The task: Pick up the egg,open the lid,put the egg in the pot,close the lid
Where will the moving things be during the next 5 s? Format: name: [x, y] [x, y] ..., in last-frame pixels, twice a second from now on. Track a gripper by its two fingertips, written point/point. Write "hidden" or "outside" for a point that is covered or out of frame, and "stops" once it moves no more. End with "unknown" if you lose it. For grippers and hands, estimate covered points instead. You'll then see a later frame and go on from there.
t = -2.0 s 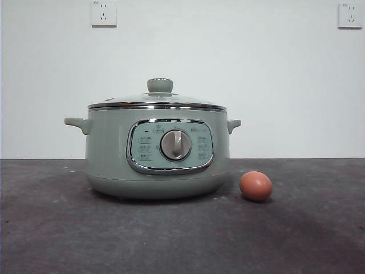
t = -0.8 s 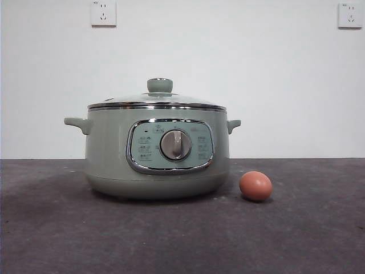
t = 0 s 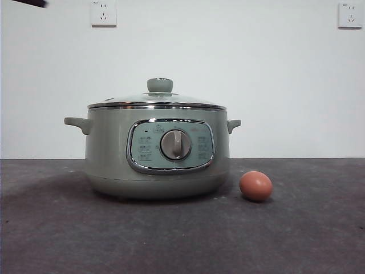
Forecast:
glass pot lid: [157, 97] [157, 97] [157, 97] [157, 97] [157, 91] [118, 16] hidden hidden hidden hidden hidden
brown egg: [255, 186] [255, 186] [255, 186] [255, 186] [255, 186] [255, 186] [257, 186] [259, 186] [268, 160] [228, 11] hidden
left gripper: [47, 5]/[68, 0] [131, 63]/[164, 43] [145, 86]/[177, 74] [151, 92]/[174, 88] [148, 81]/[171, 77] outside outside outside outside outside outside
right gripper: outside outside outside outside outside [292, 55]/[338, 88] [250, 151]/[291, 160] [248, 184]/[274, 184] [255, 158]/[282, 156] [216, 7]/[240, 15] [152, 114]/[170, 115]

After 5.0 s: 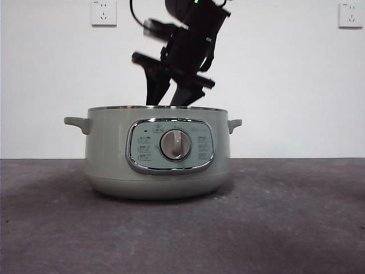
glass pot lid: hidden hidden hidden hidden [118, 38] [150, 80] [156, 96] stops
left gripper: outside outside outside outside [112, 22]/[140, 16] [143, 67]/[167, 63] [149, 89]/[173, 86] [151, 92]/[174, 88] [150, 90]/[174, 86] [148, 82]/[174, 74] [112, 13]/[137, 0]
right gripper: [149, 119]/[168, 119] [153, 150]/[173, 150] [147, 149]/[180, 152] outside outside outside outside outside outside outside outside

